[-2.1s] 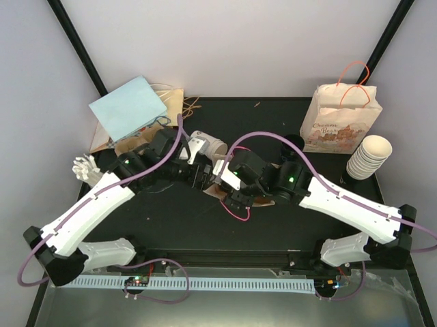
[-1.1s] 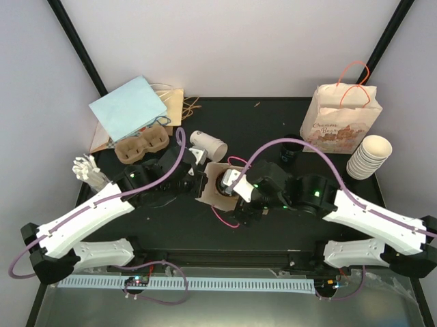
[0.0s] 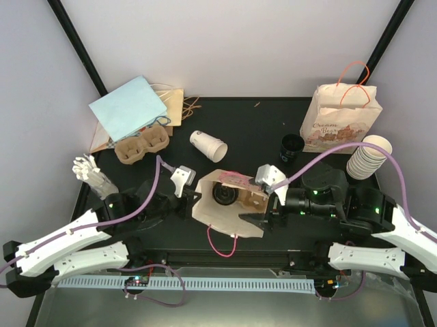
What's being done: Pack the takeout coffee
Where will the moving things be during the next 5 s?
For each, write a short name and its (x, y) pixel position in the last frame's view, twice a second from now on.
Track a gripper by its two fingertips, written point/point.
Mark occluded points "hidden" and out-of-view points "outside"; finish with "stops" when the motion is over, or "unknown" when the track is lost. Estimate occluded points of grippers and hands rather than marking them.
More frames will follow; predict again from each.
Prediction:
Cakes paper bag with pink handles: (230, 203) (229, 201) (224, 191) (214, 180) (201, 171) (187, 164) (172, 157) (169, 151) stops
coffee cup with black lid: (225, 193) (222, 192) (214, 184) (203, 180) (191, 178) (178, 170) (165, 165) hidden hidden hidden hidden
brown cardboard cup carrier: (242, 196) (238, 196) (230, 190) (219, 186) (208, 182) (195, 174) (182, 167) hidden hidden hidden hidden
left gripper: (201, 194)/(200, 198) (200, 186)/(198, 189) (196, 171)/(195, 174) (185, 161)/(185, 165) (171, 157)/(170, 160) (156, 150)/(155, 153) (139, 145)/(138, 149) (140, 136)/(139, 139) (144, 129)/(139, 136) (148, 124)/(137, 138) (162, 124)/(149, 146)
right gripper: (239, 216)/(263, 228) (241, 185)/(260, 203) (246, 163)/(260, 180) (250, 157)/(263, 176) (249, 163)/(264, 181) (246, 165)/(263, 179) (245, 170)/(260, 184) (245, 175)/(260, 188) (248, 175)/(262, 193) (251, 173)/(265, 197) (249, 178)/(264, 202)

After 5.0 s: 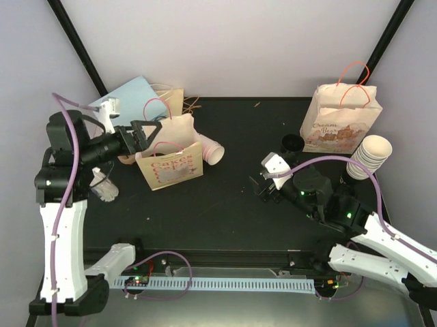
left gripper: (161, 124)/(148, 146) (170, 124)/(156, 148) (165, 120)/(151, 144) (150, 136)/(142, 161) (145, 152)/(140, 176) (144, 162)/(140, 185) (145, 165)/(141, 187) (148, 166)/(143, 190) stops
right gripper: (249, 177)/(264, 201) (249, 188)/(263, 211) (250, 192)/(263, 216) (245, 185)/(257, 205) (234, 164)/(243, 182) (224, 150)/(229, 164) (218, 151)/(224, 161) (214, 151)/(220, 161) (208, 147)/(215, 159) (204, 141)/(211, 155) (211, 140)/(216, 151)

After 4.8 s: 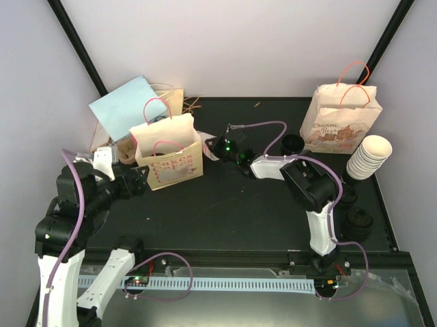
short stack of white paper cups: (208, 145) (224, 139) (241, 141) (259, 143) (265, 144) stops
right gripper: (206, 141)/(212, 152) (220, 138)/(223, 148) (238, 141)/(241, 149) (255, 143)/(259, 150) (263, 143)/(267, 149) (263, 141)/(268, 146) (265, 138)/(270, 144) (268, 141)/(280, 141) (279, 148)/(296, 151) (294, 150)/(312, 154) (314, 143)/(330, 148)

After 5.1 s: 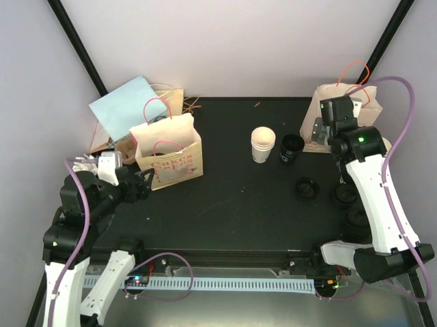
black paper cup with white interior: (374, 151) (374, 151) (374, 151) (374, 151) (372, 152) (369, 153) (370, 142) (356, 129) (317, 142) (260, 183) hidden
left gripper: (154, 170)/(148, 195) (162, 178)/(154, 201) (167, 180)/(159, 202) (168, 181)/(160, 202) stops
right gripper: (320, 141)/(335, 146) (355, 147)/(365, 149) (359, 153)/(366, 151) (360, 153)/(365, 151) (360, 153)/(364, 151) (360, 153)/(363, 152) (361, 145)/(365, 143) (345, 130)/(349, 132) (307, 143)/(311, 148) (250, 189)/(255, 193) (240, 193)/(247, 197)

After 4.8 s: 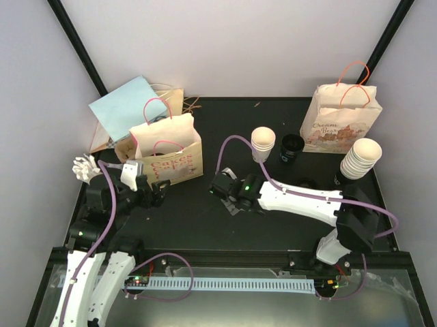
black plastic lid: (307, 188) (307, 188) hidden hidden (307, 188) (307, 188) (295, 183) (263, 171) (237, 161) (234, 159) (232, 157)
left gripper: (170, 182)/(161, 203) (170, 182)/(161, 203) (170, 182)/(161, 203) (170, 182)/(161, 203) (170, 183)/(161, 204) (170, 183)/(161, 204) (169, 180)/(164, 200) (167, 173)/(174, 189) (173, 170)/(186, 183) (181, 174)/(186, 190) (187, 177)/(183, 197)
right gripper: (240, 194)/(245, 197) (243, 192)/(254, 196) (262, 190)/(277, 195) (293, 190)/(308, 198) (296, 191)/(308, 197) (296, 189)/(305, 196) (290, 182)/(297, 189) (270, 170)/(275, 175) (259, 161)/(262, 165) (250, 158)/(255, 164) (238, 155)/(245, 164)

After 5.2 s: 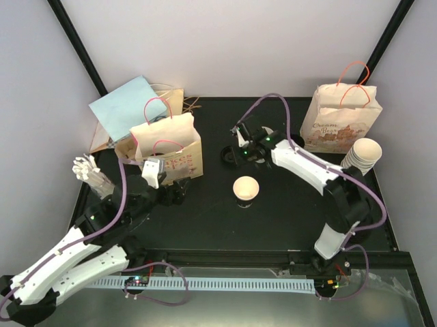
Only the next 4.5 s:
black paper cup with white interior: (247, 191) (247, 191) (247, 191) (247, 191) (247, 194) (248, 206) (241, 221) (239, 220) stops
black plastic lid: (231, 156) (231, 156) (232, 158) (236, 163) (242, 169) stops
left gripper: (190, 179)/(182, 200) (189, 182)/(181, 204) (188, 185)/(180, 206) (189, 185)/(181, 207) (189, 186)/(181, 207) (191, 187)/(182, 208) (197, 195)/(188, 214) (219, 223)/(209, 235) (230, 230)/(216, 242) (231, 230)/(221, 242)
right gripper: (233, 154)/(241, 164) (229, 155)/(241, 163) (228, 158)/(242, 165) (233, 164)/(247, 170) (242, 172)/(259, 178) (248, 177)/(266, 182) (249, 174)/(265, 180) (251, 180)/(258, 195) (248, 187)/(258, 203) (246, 188)/(257, 204)

